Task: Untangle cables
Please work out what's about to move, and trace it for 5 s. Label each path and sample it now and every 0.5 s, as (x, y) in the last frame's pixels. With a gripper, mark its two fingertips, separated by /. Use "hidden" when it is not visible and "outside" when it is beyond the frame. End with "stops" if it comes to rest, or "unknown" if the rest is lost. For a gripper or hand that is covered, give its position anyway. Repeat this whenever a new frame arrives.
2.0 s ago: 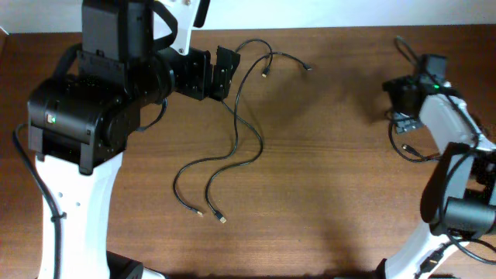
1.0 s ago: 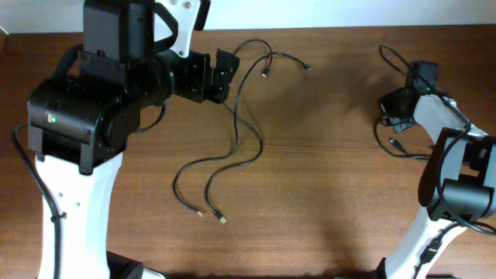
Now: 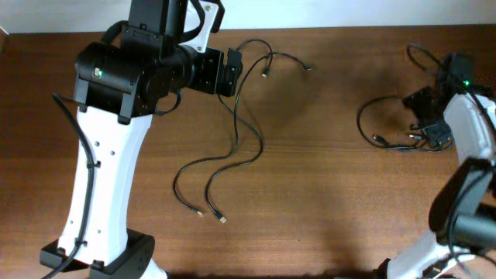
thick black cable: (393, 129) (394, 129) (395, 129) (394, 129) (394, 129) (395, 127) (376, 119) (332, 99) (319, 92) (373, 86) (400, 81)
robot's left gripper: (194, 57)/(241, 69) (193, 67)/(239, 78) (192, 67)/(238, 78) (192, 68)/(238, 79) (192, 69)/(238, 80) (192, 69)/(238, 80) (192, 69)/(238, 80) (205, 59)/(249, 70) (277, 62)/(305, 73) (327, 46)/(348, 17) (314, 43)/(334, 1)
robot's right gripper: (413, 110)/(432, 139) (441, 122)/(456, 152) (428, 132)/(442, 154) (433, 133)/(433, 133) (428, 136)/(437, 148) (424, 141)/(432, 152) (421, 101)/(421, 101) (339, 80)/(339, 80) (386, 53)/(386, 53) (464, 25)/(464, 25) (444, 21)/(444, 21)

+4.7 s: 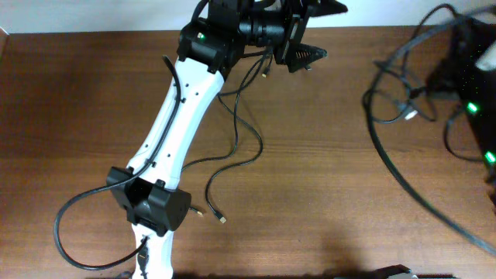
thick black cable: (407, 81) (395, 81) (384, 81) (336, 66) (288, 52) (247, 52) (216, 75) (206, 90) (225, 94) (231, 95) (226, 90)
robot's left gripper: (327, 51)/(345, 8) (312, 52)/(346, 29) (321, 81)/(334, 122) (349, 37)/(357, 87) (358, 74)/(358, 74) (156, 34)/(156, 34) (160, 30)/(160, 30) (188, 48)/(188, 48) (225, 55)/(225, 55) (210, 50)/(210, 50) (204, 50)/(204, 50)
robot's right gripper: (452, 19)/(452, 19) (438, 25)/(438, 25) (431, 27)/(431, 27) (425, 41)/(425, 41) (431, 42)/(431, 42) outside (329, 90)/(367, 67) (236, 108)/(251, 66) (247, 85)/(247, 84) (261, 84)/(261, 83) (252, 95)/(259, 78)

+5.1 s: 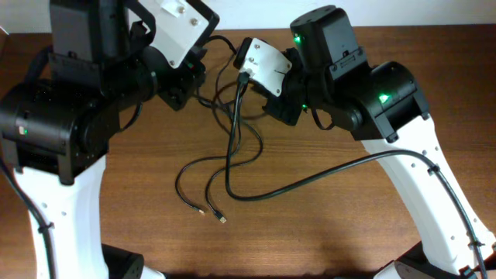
thick black cable: (225, 89) (265, 84) (228, 96) (201, 83) (194, 81) (198, 85) (226, 85) (261, 74) (347, 60) (387, 83) (449, 136)
robot's left gripper: (203, 51)/(203, 51) (223, 46)/(223, 46) (189, 76)/(189, 76) (166, 32)/(166, 32) (170, 33)/(170, 33) (166, 34)/(166, 34) (168, 28)/(168, 28) (127, 59)/(127, 59) outside (265, 19)/(314, 51) (234, 29)/(288, 60)
robot's right gripper: (254, 87)/(254, 86) (324, 114)/(324, 114) (348, 138)/(348, 138) (251, 92)/(272, 58) (237, 107)/(257, 71) (198, 134)/(213, 102) (286, 102)/(286, 102) (397, 31)/(397, 31) outside outside outside

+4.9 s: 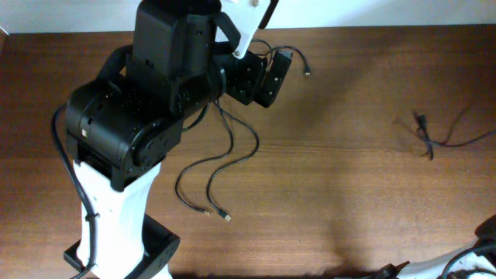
thick black cable: (448, 138) (451, 130) (442, 138) (408, 178) (408, 178) (420, 147) (444, 105) (456, 114) (460, 113) (462, 116) (463, 116)
robot's left gripper: (235, 25)/(290, 56) (226, 37)/(279, 67) (224, 37)/(277, 69) (220, 44)/(271, 79) (216, 34)/(269, 68) outside/(252, 23) outside/(273, 22) outside/(274, 21) outside/(266, 21) stops
robot's right gripper: outside (478, 65)/(478, 65) outside (441, 113)/(444, 114) (405, 179)/(394, 214) (432, 132)/(432, 132) (473, 101)/(474, 101) (466, 109)/(480, 143) (480, 149)/(480, 149) outside outside

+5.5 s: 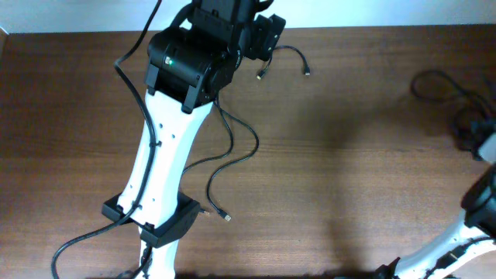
thick black cable: (456, 107) (430, 85) (440, 88) (446, 89) stops
thin black cable with wide USB plug: (236, 122) (236, 122) (236, 122) (236, 122) (236, 122) (236, 122) (237, 122) (246, 105) (247, 117) (247, 130) (247, 132)
thin black USB cable: (228, 122) (228, 122) (228, 122) (228, 122) (228, 122) (228, 122) (231, 122) (236, 102) (275, 122) (314, 142) (322, 154)
robot's left gripper: outside/(268, 22) (218, 1)/(267, 25) outside outside outside outside outside outside outside/(189, 0) (142, 0)/(190, 7) (142, 1)/(190, 7)
robot's right gripper: (490, 134)/(490, 134) (406, 87)/(406, 88) (226, 80)/(254, 70) (197, 132)/(216, 123) (220, 119)/(239, 113) (213, 88)/(238, 80) (220, 105)/(225, 103) (220, 58)/(220, 58) (255, 64)/(297, 54) (313, 82)/(348, 87) (331, 105)/(363, 113)

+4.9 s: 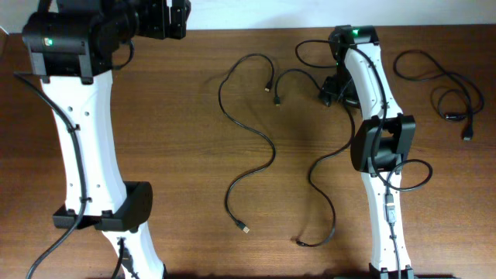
thin black USB cable: (322, 152) (321, 162) (318, 162) (319, 173) (319, 147) hidden (467, 201) (453, 205) (469, 50) hidden hidden
robot's left gripper: (142, 1)/(190, 7) (142, 1)/(190, 8) (144, 3)/(192, 10) (145, 6)/(192, 13) (145, 2)/(193, 10) outside/(193, 8) (145, 0)/(193, 8) (147, 1)/(194, 9) outside/(194, 7) (155, 3)/(200, 10) (165, 1)/(209, 11)
robot's right gripper: (331, 106)/(362, 115) (310, 108)/(337, 98) (285, 103)/(303, 84) (279, 102)/(279, 102) (461, 18)/(461, 18) outside outside outside outside outside outside

